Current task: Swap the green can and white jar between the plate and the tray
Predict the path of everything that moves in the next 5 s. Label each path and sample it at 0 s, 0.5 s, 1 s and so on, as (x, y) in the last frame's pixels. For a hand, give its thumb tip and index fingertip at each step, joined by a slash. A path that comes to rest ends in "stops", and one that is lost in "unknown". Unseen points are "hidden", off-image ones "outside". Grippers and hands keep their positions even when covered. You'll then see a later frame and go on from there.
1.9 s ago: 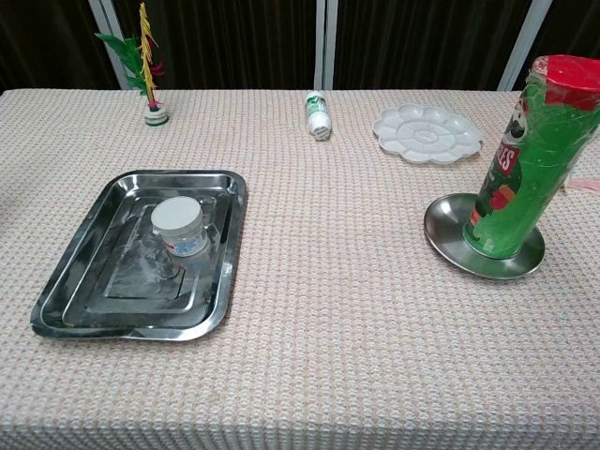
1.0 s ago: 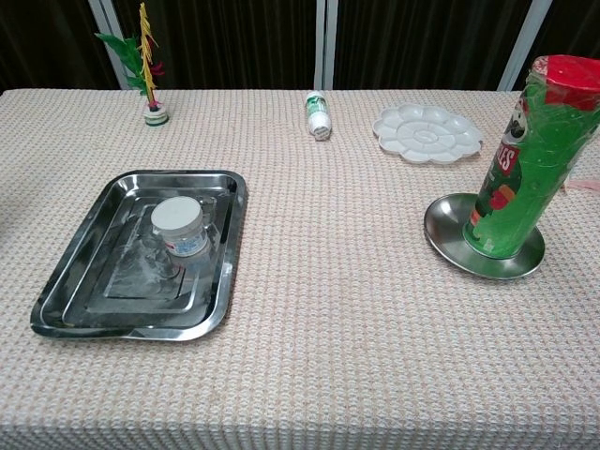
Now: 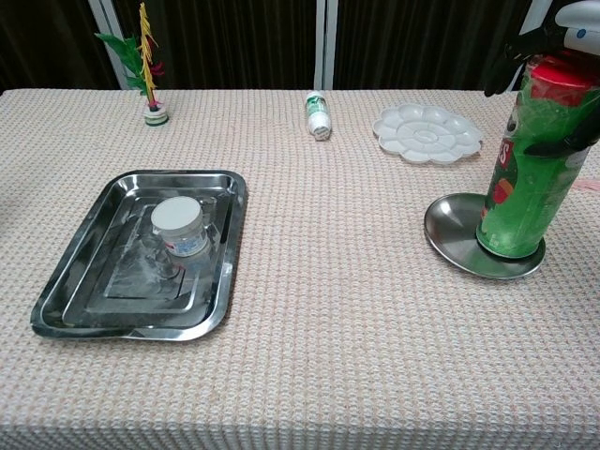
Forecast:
green chips can: (540, 156) (446, 115) (334, 105) (288, 121) (281, 122) stops
small white jar: (180, 226) (180, 226) (180, 226) (180, 226) (180, 226) (180, 226) (180, 226) (180, 226) (179, 229) (184, 230) (212, 227)
left robot hand: outside outside outside outside outside (1, 250)/(48, 126) (95, 256)/(154, 148) (145, 253)/(199, 181) (163, 248)/(202, 200) (176, 248)/(206, 208) (205, 248)/(239, 205)
right robot hand: (526, 151)/(487, 94) (432, 107)/(398, 52) (314, 101)/(285, 50) (268, 118)/(228, 49) (280, 89)/(247, 10) (488, 26)/(463, 0) outside outside outside outside outside

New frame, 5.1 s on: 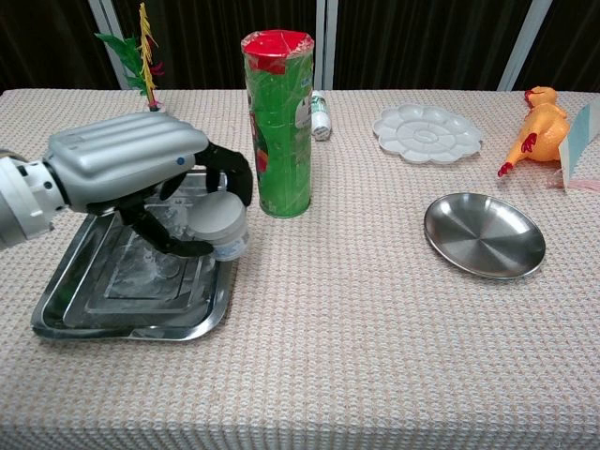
green chips can: (280, 122) (280, 122) (280, 122) (280, 122) (280, 122) (280, 122) (280, 122) (277, 113) (270, 91) (176, 104) (156, 125)
small white jar: (218, 226) (322, 256) (351, 262) stops
left robot hand: (212, 248)/(247, 203) (313, 279)/(350, 238) (323, 285)/(387, 221) (211, 226)/(261, 163) (110, 116)/(139, 61) (174, 72)/(212, 0) (262, 102)/(320, 13) (268, 103)/(323, 23) (263, 73)/(304, 4) (163, 88)/(187, 11) (131, 119)/(174, 49)

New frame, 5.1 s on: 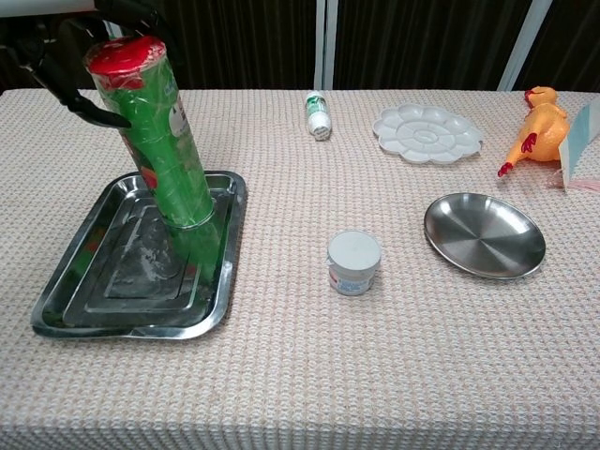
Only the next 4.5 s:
small white jar: (353, 262) (353, 262) (353, 262) (353, 262) (353, 262) (361, 245) (430, 211) (510, 206) (500, 228) (500, 228)
left robot hand: (129, 125)/(177, 58) (96, 93)/(141, 19) outside outside outside outside outside outside outside outside
right robot hand: outside outside outside (409, 291)/(332, 188) (371, 290)/(316, 223) (364, 266)/(328, 231) (432, 233)/(400, 200) (518, 223)/(483, 172) (529, 238)/(481, 143) outside

